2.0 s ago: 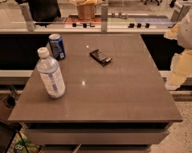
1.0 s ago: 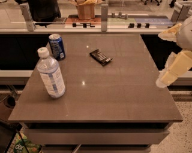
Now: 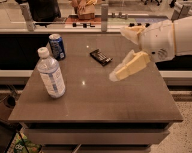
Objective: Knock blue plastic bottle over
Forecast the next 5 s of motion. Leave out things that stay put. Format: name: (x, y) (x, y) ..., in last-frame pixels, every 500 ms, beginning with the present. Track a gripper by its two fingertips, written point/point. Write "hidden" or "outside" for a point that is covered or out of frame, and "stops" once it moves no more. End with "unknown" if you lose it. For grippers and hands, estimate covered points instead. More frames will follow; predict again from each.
white robot gripper with yellow fingers: (111, 78)/(121, 30) (104, 75)/(115, 27) (101, 74)/(113, 28) (89, 76)/(104, 34) (76, 77)/(93, 37) (63, 83)/(81, 45) (55, 90)/(73, 52) (49, 91)/(69, 54) (41, 90)/(64, 56) (37, 83)/(53, 61) (38, 78)/(50, 64)

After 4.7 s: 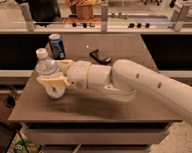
clear plastic bottle with blue and white label: (50, 76) (50, 76) (51, 74) (54, 70) (61, 65) (66, 68) (69, 70) (67, 72) (64, 76) (61, 81) (57, 84)
white robot gripper with yellow fingers: (38, 79)/(50, 64) (38, 78)/(50, 64) (39, 76)/(50, 62) (43, 72)/(53, 58) (50, 68)/(59, 54) (55, 73)/(63, 59) (57, 76)/(65, 61) (56, 78)/(63, 64) (54, 82)/(60, 68) (51, 88)/(55, 74) (48, 92)/(51, 77)

